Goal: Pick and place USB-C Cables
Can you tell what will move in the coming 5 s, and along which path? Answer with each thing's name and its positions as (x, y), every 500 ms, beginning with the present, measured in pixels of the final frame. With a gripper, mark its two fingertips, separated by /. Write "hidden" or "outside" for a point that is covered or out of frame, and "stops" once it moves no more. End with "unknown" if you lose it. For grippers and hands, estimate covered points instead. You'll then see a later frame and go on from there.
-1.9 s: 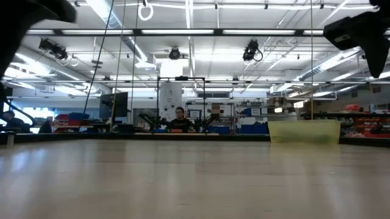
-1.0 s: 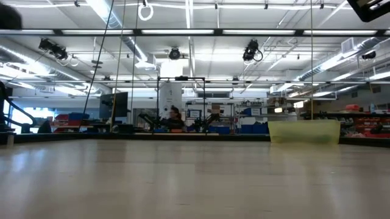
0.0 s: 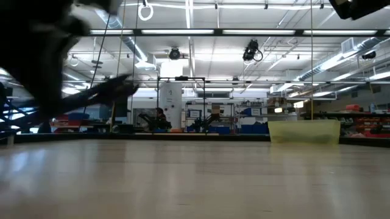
black coiled cable: (64, 105) (156, 17) (203, 6) (231, 3) (241, 42) (255, 76) (274, 101) (294, 126) (303, 137) stops
robot's left gripper: (55, 112)/(53, 114) outside outside outside outside outside outside outside outside outside (189, 8)/(193, 4)
robot's right gripper: outside/(356, 16) outside outside outside outside (250, 61)/(250, 61) (278, 86)/(278, 85) (290, 107)/(291, 106) (285, 102)/(289, 98) (302, 66)/(303, 74) (373, 64)/(358, 75)

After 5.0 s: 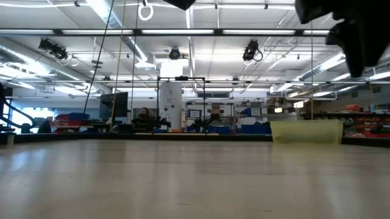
red coiled cable: hidden hidden hidden hidden (373, 155) (320, 109) (300, 99) (304, 126) (307, 135) (307, 135) (301, 137)
robot's left gripper: (189, 8)/(193, 4) (190, 13)/(195, 9) (190, 13)/(194, 10) (191, 12)/(194, 11) (191, 13)/(193, 11) (173, 18)/(175, 16) (163, 19)/(164, 18) stops
robot's right gripper: (373, 64)/(358, 75) outside outside outside outside (318, 113)/(317, 112) (296, 95)/(297, 94) (311, 116)/(311, 116) (301, 121)/(302, 115) (300, 120)/(302, 117) (301, 127)/(301, 126)

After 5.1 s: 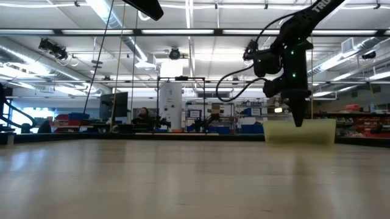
black coiled cable: (297, 139) (283, 142) (244, 141) (213, 140) (210, 143) stops
red coiled cable: (299, 137) (286, 139) (247, 137) (216, 137) (213, 139) stops
translucent yellow bin: (299, 132) (287, 131) (248, 128) (216, 126) (213, 129) (212, 130) stops
robot's left gripper: (160, 19)/(161, 18) (161, 19)/(161, 18) (159, 14)/(159, 13) outside outside outside outside outside outside outside outside
robot's right gripper: (299, 126)/(299, 126) (290, 122)/(290, 122) (262, 104)/(262, 104) (223, 111)/(223, 111) (218, 112)/(218, 112) (214, 118)/(214, 118) (213, 118)/(213, 118) (218, 67)/(217, 71) outside outside outside

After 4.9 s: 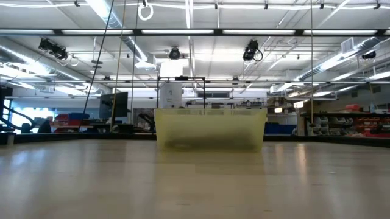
robot's left gripper: outside outside outside outside outside (105, 16)/(105, 16) (98, 25)/(98, 25) (103, 35)/(103, 35) (102, 51)/(102, 51) (105, 53)/(104, 53) (105, 53)/(104, 53)
robot's right gripper: outside outside outside outside outside (341, 25)/(333, 31) (331, 36)/(328, 39) (321, 52)/(319, 53) (316, 59)/(316, 59) (305, 76)/(305, 76) (305, 77)/(304, 78)

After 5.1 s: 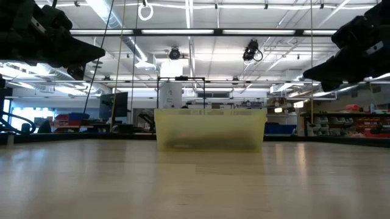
robot's right gripper: (305, 76)/(304, 77) (303, 69)/(302, 70) (302, 65)/(301, 66) stops

